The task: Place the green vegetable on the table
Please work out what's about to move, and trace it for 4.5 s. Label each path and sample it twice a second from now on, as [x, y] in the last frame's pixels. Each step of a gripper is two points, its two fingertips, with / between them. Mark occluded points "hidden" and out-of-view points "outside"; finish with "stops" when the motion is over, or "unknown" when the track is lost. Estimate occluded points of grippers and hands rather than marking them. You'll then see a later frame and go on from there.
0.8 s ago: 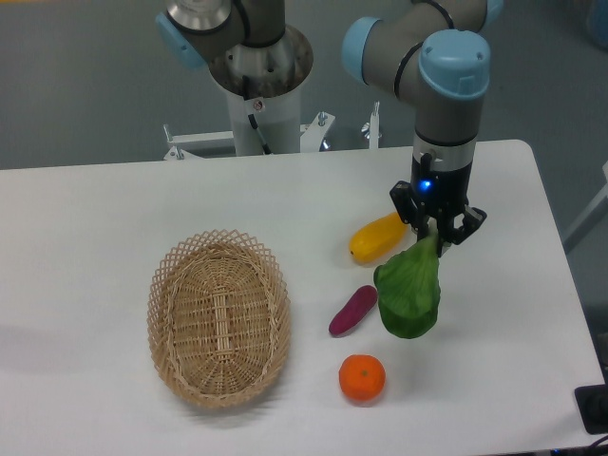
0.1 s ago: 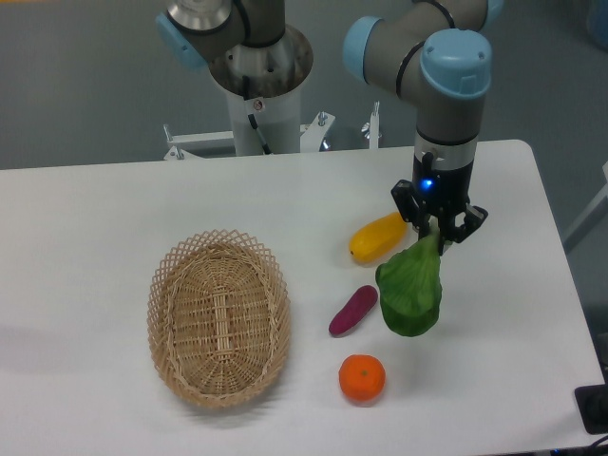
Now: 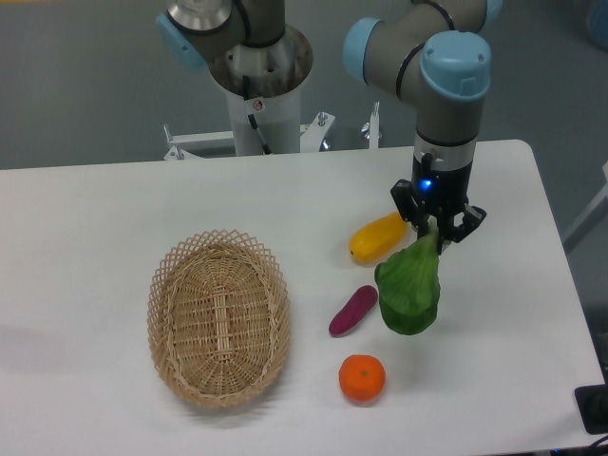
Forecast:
green leafy bok choy: [410, 283] [416, 289] [439, 330] [439, 344] stops
gripper: [443, 250]/[423, 242] [445, 255]/[425, 247] [472, 302]/[452, 293] [466, 316]/[447, 307] [480, 319]/[432, 295] [494, 310]/[442, 288] [519, 281]/[461, 263] [533, 244]/[479, 219] [548, 206]/[501, 175] [545, 207]/[498, 176]

